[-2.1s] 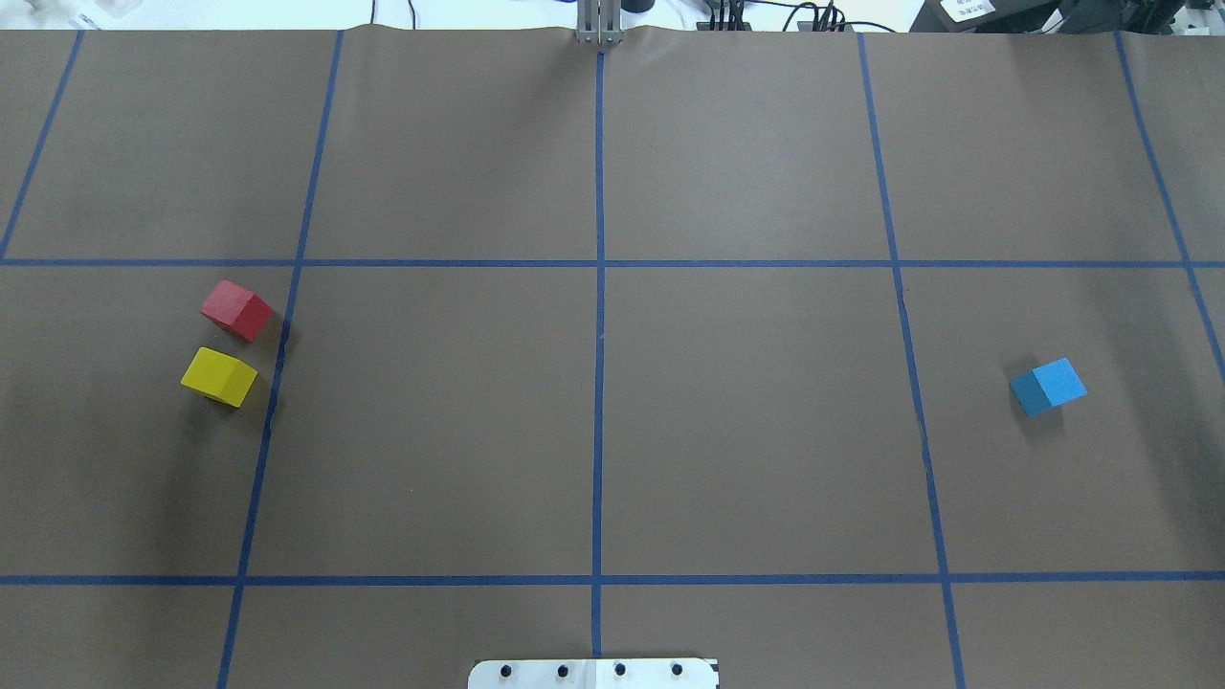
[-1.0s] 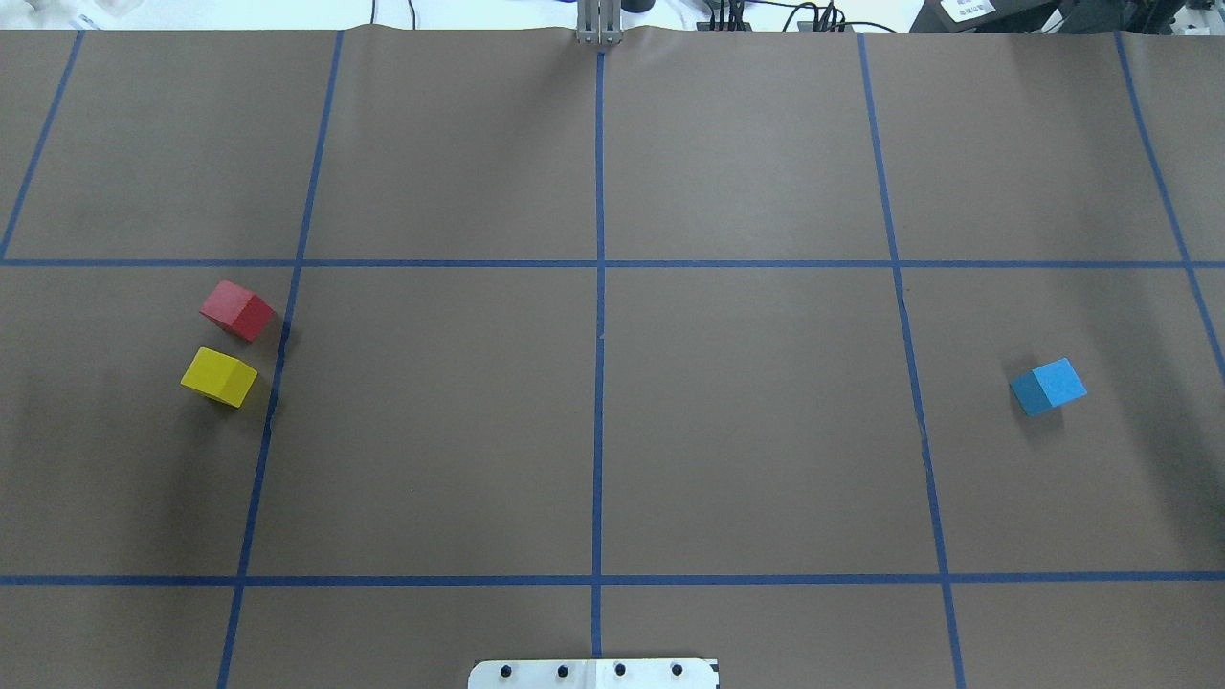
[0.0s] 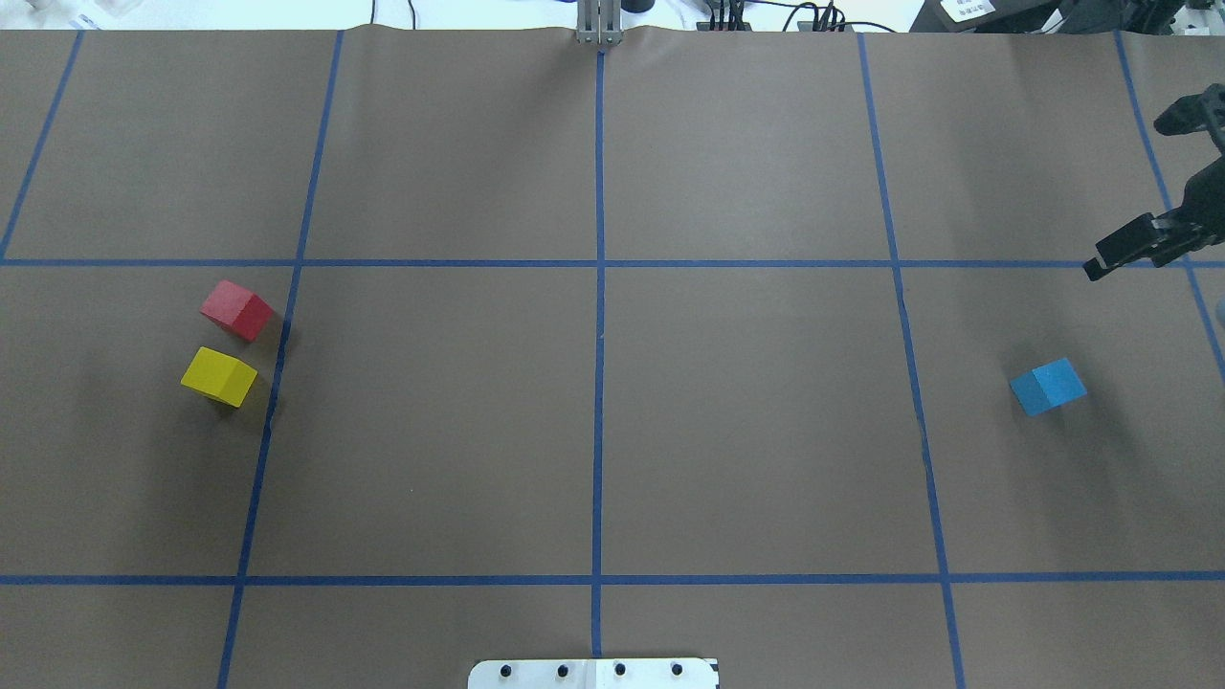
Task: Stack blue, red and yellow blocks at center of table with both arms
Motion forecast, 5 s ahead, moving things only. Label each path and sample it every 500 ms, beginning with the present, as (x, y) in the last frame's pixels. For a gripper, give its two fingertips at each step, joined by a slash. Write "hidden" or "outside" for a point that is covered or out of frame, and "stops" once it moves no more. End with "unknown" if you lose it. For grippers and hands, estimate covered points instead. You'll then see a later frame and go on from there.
blue block: (1047, 387) (1047, 387) (1047, 387) (1047, 387) (989, 332) (929, 274) (854, 230) (715, 255) (605, 280) (593, 303) (592, 308)
robot's right gripper: (1099, 266)/(1161, 254) (1037, 329)/(1098, 312) (1030, 372)/(1089, 353) (1020, 395)/(1078, 374) (1036, 389)/(1070, 376) (1012, 324)/(1047, 315) (835, 224)/(875, 217) (657, 244)/(697, 240) (581, 287)/(621, 285) (575, 305)/(614, 304) (566, 304)/(629, 303)

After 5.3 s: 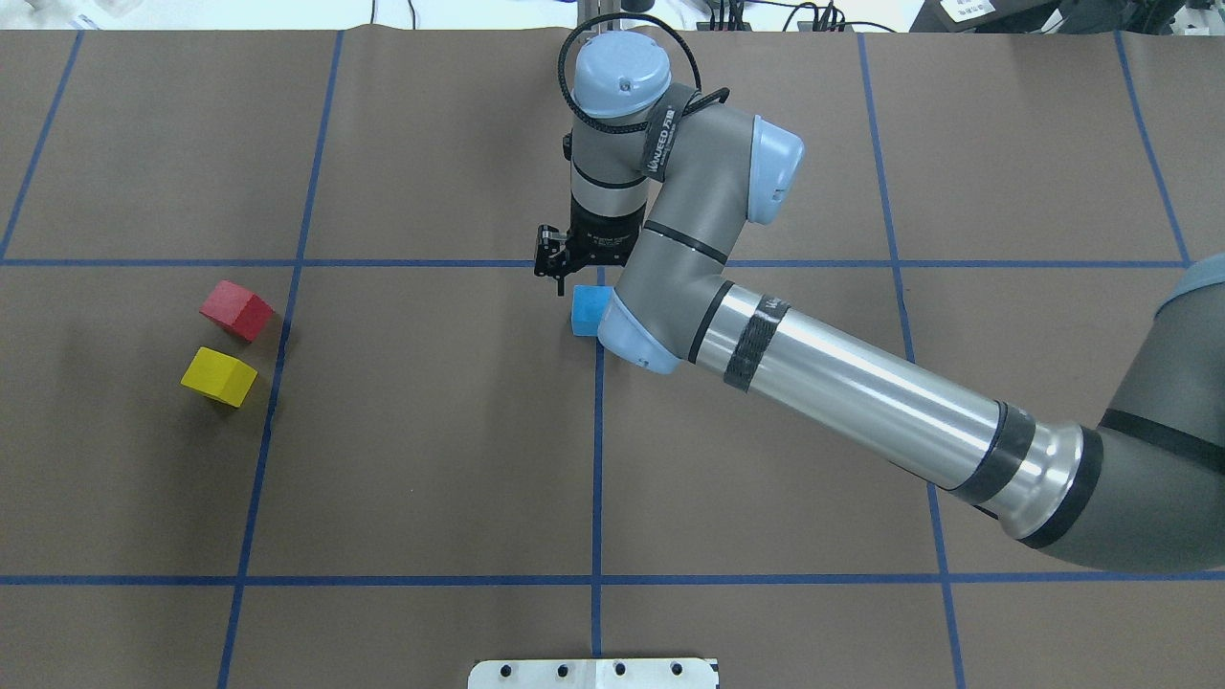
red block: (235, 310) (235, 310) (235, 310) (235, 310) (235, 310) (235, 310) (235, 313) (240, 310) (315, 270) (404, 261) (492, 270)
robot's left gripper: outside outside/(38, 182) (130, 236)/(196, 254) (201, 280)/(262, 304) (201, 288)/(262, 311) (208, 289)/(267, 311) (225, 295)/(265, 310) (232, 294)/(266, 307) (288, 257)/(327, 268) (458, 249)/(501, 250) (566, 260)/(609, 260)
robot's right gripper: (564, 290)/(633, 290) (645, 209)/(718, 214) (802, 168)/(874, 164) (856, 171)/(927, 164) (856, 172)/(926, 166) (854, 172)/(924, 165) (855, 172)/(925, 166) (856, 173)/(926, 167) (866, 163)/(937, 157) (981, 144)/(1053, 134) (1150, 141)/(1220, 133)

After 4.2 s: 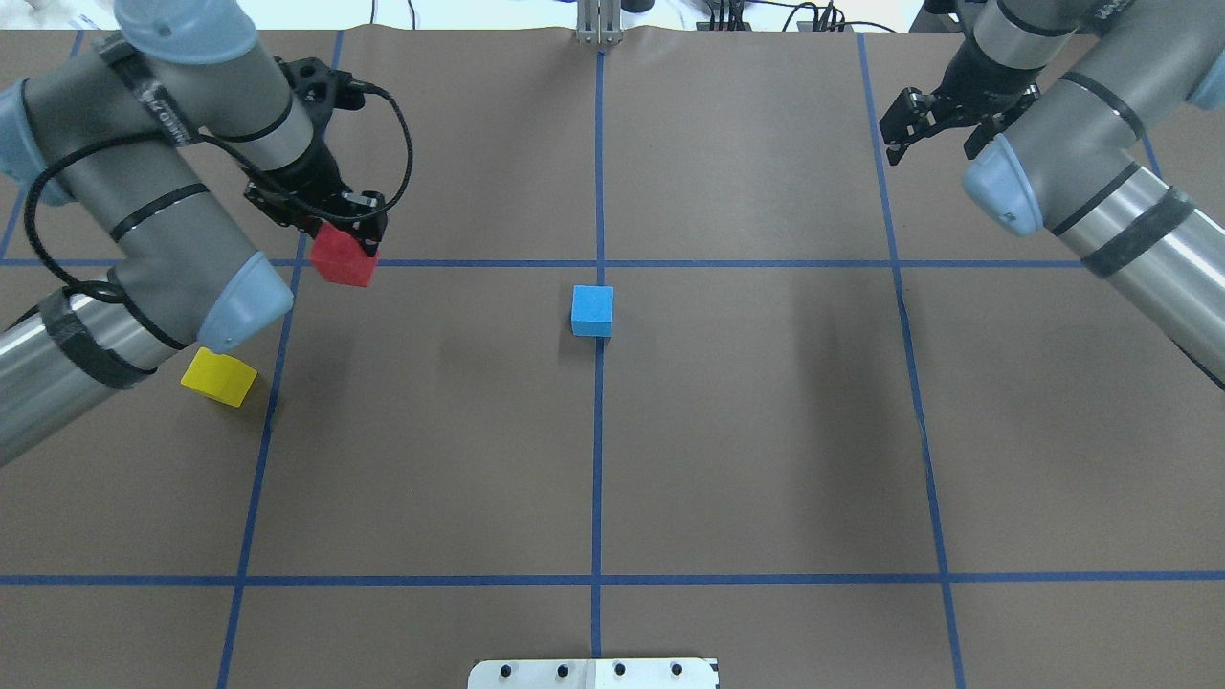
red block: (344, 255) (432, 264) (520, 273) (588, 281) (588, 286) stops
robot's left gripper: (333, 246)/(373, 253) (516, 252)/(559, 252) (569, 263)/(612, 263) (571, 275)/(612, 275) (570, 279)/(611, 279) (557, 280)/(625, 282) (557, 263)/(630, 264) (445, 250)/(524, 250) (247, 276)/(325, 287) (171, 308)/(244, 322) (171, 318)/(242, 330)
robot's right gripper: (885, 157)/(957, 151) (1045, 139)/(1116, 129) (1167, 144)/outside (1175, 146)/outside stops

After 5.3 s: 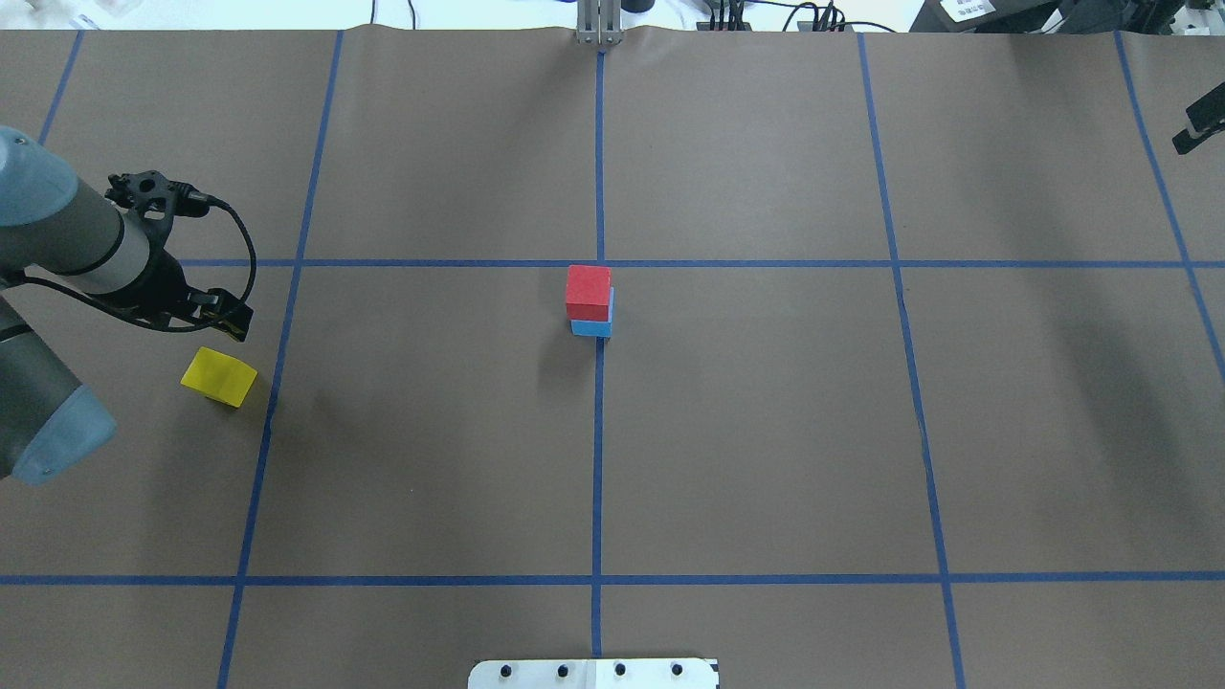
yellow block: (218, 377) (219, 377) (221, 377) (222, 377) (226, 366) (281, 324) (411, 274) (555, 260) (591, 260) stops
robot's left gripper: (174, 323)/(244, 335) (183, 344)/(252, 357) (184, 364)/(252, 378) (201, 376)/(250, 387) (207, 369)/(248, 379) (251, 323)/(299, 332) (390, 276)/(442, 279) (544, 266)/(594, 265) (572, 266)/(619, 264) stops

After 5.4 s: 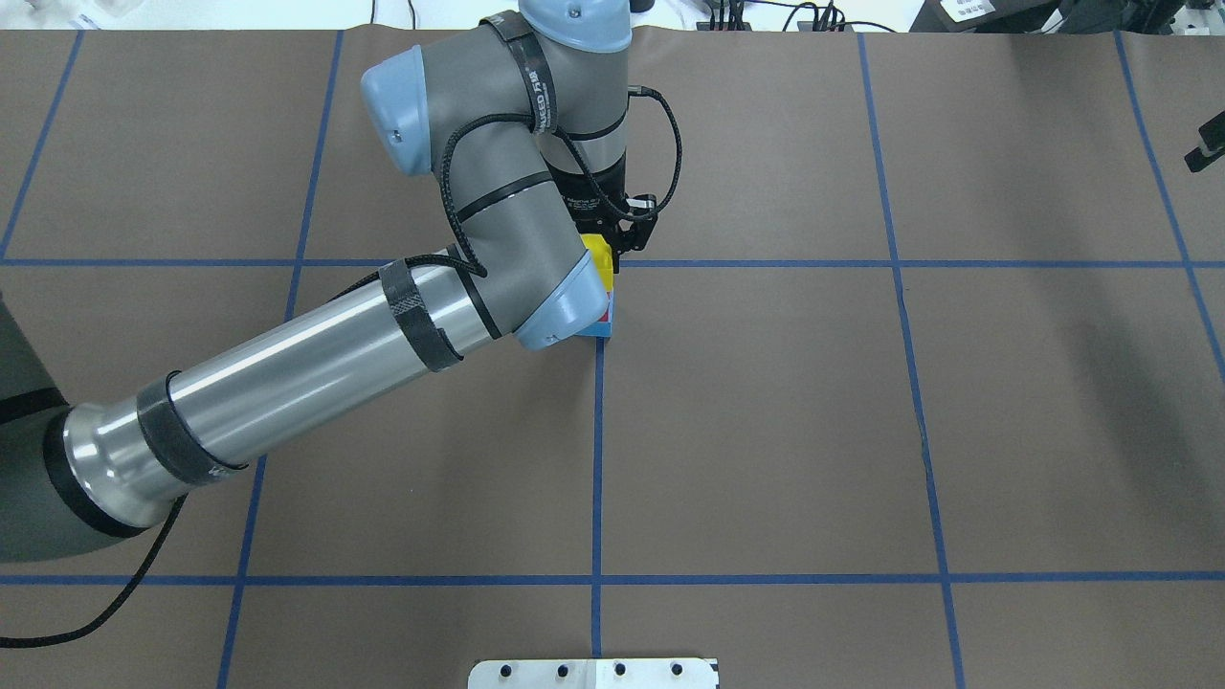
robot's left gripper: (567, 269)/(613, 268) (566, 269)/(611, 268) (566, 273)/(611, 272) (565, 275)/(615, 273) (550, 267)/(628, 263) (448, 264)/(536, 261) (118, 256)/(208, 273) outside outside stops
robot's right gripper: (1195, 162)/outside (1195, 162)/outside (1195, 161)/outside (1194, 160)/outside (1195, 156)/outside (1211, 149)/outside outside outside outside outside outside

